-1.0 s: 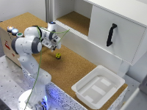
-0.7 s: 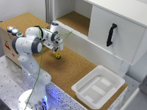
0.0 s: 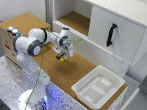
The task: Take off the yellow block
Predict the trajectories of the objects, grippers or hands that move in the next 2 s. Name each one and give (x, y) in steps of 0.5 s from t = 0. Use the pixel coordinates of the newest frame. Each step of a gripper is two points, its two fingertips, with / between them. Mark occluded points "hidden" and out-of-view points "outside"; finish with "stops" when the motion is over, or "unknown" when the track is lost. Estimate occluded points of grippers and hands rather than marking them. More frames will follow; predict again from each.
gripper: (66, 55)/(66, 55) (69, 57)/(69, 57) (69, 57)/(66, 54) stops

